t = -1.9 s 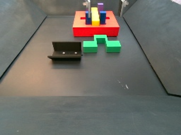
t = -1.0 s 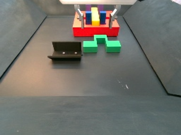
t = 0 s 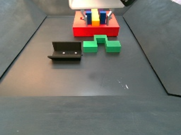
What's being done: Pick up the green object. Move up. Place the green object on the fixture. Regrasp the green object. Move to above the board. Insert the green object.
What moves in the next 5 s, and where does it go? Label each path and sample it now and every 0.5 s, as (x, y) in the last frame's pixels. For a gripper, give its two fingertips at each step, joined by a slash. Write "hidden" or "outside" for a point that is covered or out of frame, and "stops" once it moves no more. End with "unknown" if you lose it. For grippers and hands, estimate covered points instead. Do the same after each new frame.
gripper: (86, 25)/(106, 25) (89, 25)/(107, 24) (90, 28)/(108, 28) (90, 32)/(107, 33) (91, 36)/(107, 36) (91, 37)/(107, 37) (91, 37)/(107, 37) stops

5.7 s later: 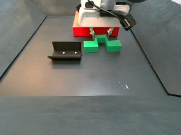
green arch-shaped block: (102, 44) (103, 43) (103, 42) (103, 40) (94, 36) (84, 32) (74, 29) (67, 34) (61, 38) (56, 42) (58, 42)
gripper: (96, 39)/(103, 39) (95, 39)/(103, 39) (97, 39)/(104, 39) (97, 33)/(104, 33) (93, 28)/(101, 28) (81, 21)/(90, 21) (69, 20)/(79, 21) (60, 28)/(70, 28) (54, 28)/(64, 29) (50, 29)/(60, 30) (53, 29)/(63, 29)

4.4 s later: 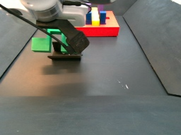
green arch-shaped block: (56, 42) (58, 42) (60, 42) (62, 46) stops
gripper: (51, 29)/(61, 30) (52, 28)/(62, 28) (55, 31)/(64, 31) (57, 34)/(67, 35) (54, 35)/(71, 36) (50, 29)/(72, 31) (48, 21)/(71, 20) (51, 18)/(72, 14) (49, 11)/(68, 9) (46, 11)/(64, 10) (43, 15)/(63, 13)

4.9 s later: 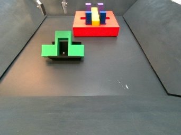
gripper: (44, 14)/(63, 13) (43, 15)/(63, 13) (42, 14)/(63, 14) (43, 14)/(64, 15) (43, 26)/(63, 25) (46, 24)/(67, 24) (49, 28)/(70, 29) (53, 33)/(73, 34) (54, 35)/(74, 36) (54, 37)/(75, 38) (60, 38)/(69, 38)

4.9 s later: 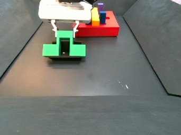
green arch-shaped block: (64, 45) (64, 45) (64, 41) (59, 23) (54, 4) hidden hidden hidden hidden hidden hidden
gripper: (60, 38)/(69, 38) (60, 38)/(70, 38) (60, 37)/(69, 37) (59, 37)/(69, 37) outside outside outside outside outside outside outside

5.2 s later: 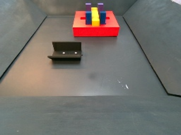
green arch-shaped block: hidden (91, 0) (93, 1) (97, 3) (97, 4) (95, 5) (95, 6) (95, 10) stops
gripper: outside outside outside outside outside outside outside (91, 2)/(98, 3) (91, 3)/(98, 3) (91, 4)/(98, 4) (91, 2)/(98, 2)

